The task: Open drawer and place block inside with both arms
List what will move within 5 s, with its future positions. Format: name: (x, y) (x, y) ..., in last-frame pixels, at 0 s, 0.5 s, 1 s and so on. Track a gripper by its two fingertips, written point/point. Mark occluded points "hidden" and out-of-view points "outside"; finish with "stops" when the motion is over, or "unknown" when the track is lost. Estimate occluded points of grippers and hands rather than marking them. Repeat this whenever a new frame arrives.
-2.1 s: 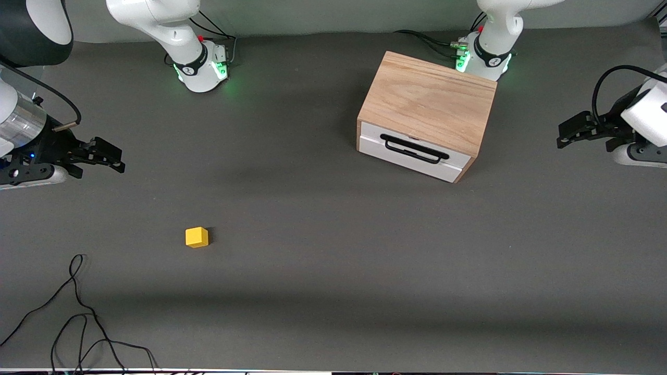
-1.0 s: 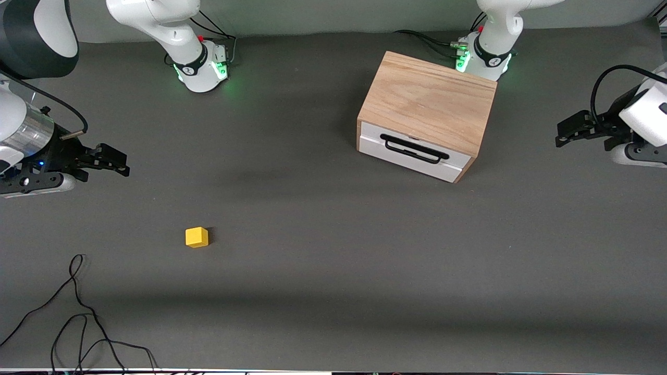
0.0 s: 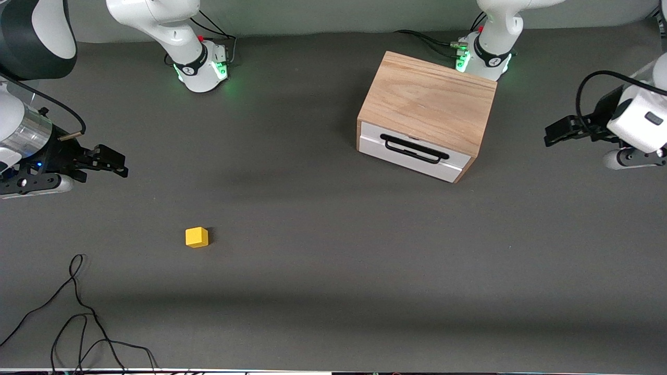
white-fronted drawer with black handle: (417, 140) (417, 140) (417, 140) (417, 140) (417, 140) (417, 140) (417, 140) (416, 143) (414, 148) (413, 152) (413, 154)
robot's left gripper: (548, 142)/(591, 138) (494, 157)/(528, 139) (466, 179)/(488, 149) (442, 188)/(454, 154) (426, 182)/(436, 152) (418, 181)/(426, 152) (413, 180)/(420, 152) (415, 173)/(419, 157) (414, 175)/(415, 171) (414, 179)/(415, 175) (412, 182)/(414, 178)
robot's right gripper: (88, 179)/(125, 174) (82, 179)/(120, 175) (83, 179)/(121, 175) (92, 182)/(130, 177) (106, 190)/(143, 185) (116, 206)/(151, 202) (120, 213)/(154, 209) (137, 231)/(170, 227) (160, 246)/(191, 242) (166, 250)/(196, 246) (167, 253)/(197, 249)

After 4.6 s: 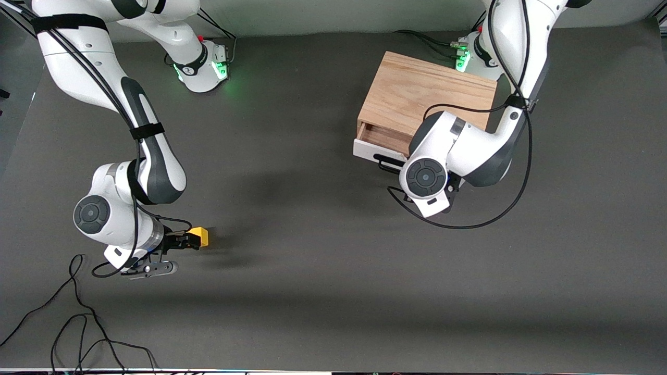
robot's left gripper: (413, 180)/(414, 177) (412, 182)/(414, 178) (412, 182)/(414, 178) (412, 182)/(413, 179) (410, 187)/(411, 183) (410, 188)/(411, 184) (410, 188)/(411, 184) (410, 188)/(411, 185) (404, 213)/(410, 195) (407, 220)/(413, 199) (407, 222)/(414, 200)
robot's right gripper: (167, 251)/(196, 247) (169, 254)/(198, 250) (173, 256)/(202, 252) (180, 257)/(208, 253) (181, 256)/(209, 252) (181, 253)/(209, 249) (181, 253)/(209, 249) (181, 252)/(209, 248) (180, 245)/(207, 241) (180, 242)/(207, 237) (182, 236)/(208, 232)

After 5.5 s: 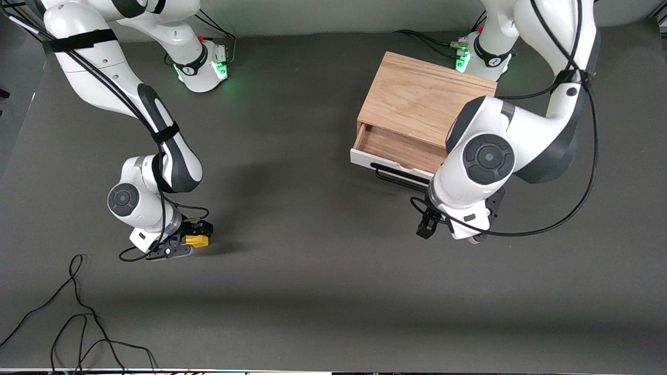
yellow block: (197, 237) (195, 239) (193, 241) (229, 227) (271, 210) (325, 178) (384, 138) hidden hidden hidden hidden
robot's left gripper: (422, 227)/(436, 197) (436, 221)/(454, 191) (473, 189)/(507, 168) (508, 174)/(551, 164) (509, 174)/(552, 165) (509, 174)/(552, 165) (509, 174)/(552, 165) (510, 175)/(553, 165) (516, 176)/(559, 166) (517, 175)/(560, 165) (550, 168)/(595, 159)
robot's right gripper: (181, 239)/(208, 235) (186, 241)/(203, 238) (182, 245)/(199, 243) (216, 233)/(234, 232) (259, 211)/(278, 211) (307, 183)/(326, 186) (378, 131)/(397, 135) (381, 136)/(398, 142) (379, 140)/(396, 146) (375, 142)/(401, 150) (375, 138)/(407, 147)

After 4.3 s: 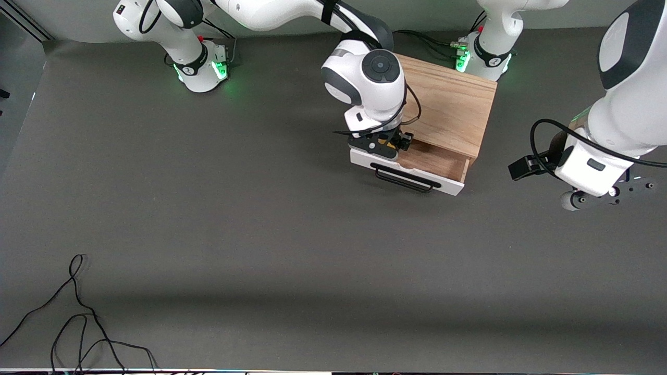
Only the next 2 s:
robot's left gripper: (516, 176)/(559, 166) (535, 171)/(579, 162) (555, 165)/(600, 157) (563, 163)/(610, 157) (558, 157)/(607, 152)
robot's right gripper: (377, 144)/(397, 150) (378, 139)/(408, 148) (327, 153)/(363, 162) (197, 191)/(234, 197) (103, 174)/(140, 173)

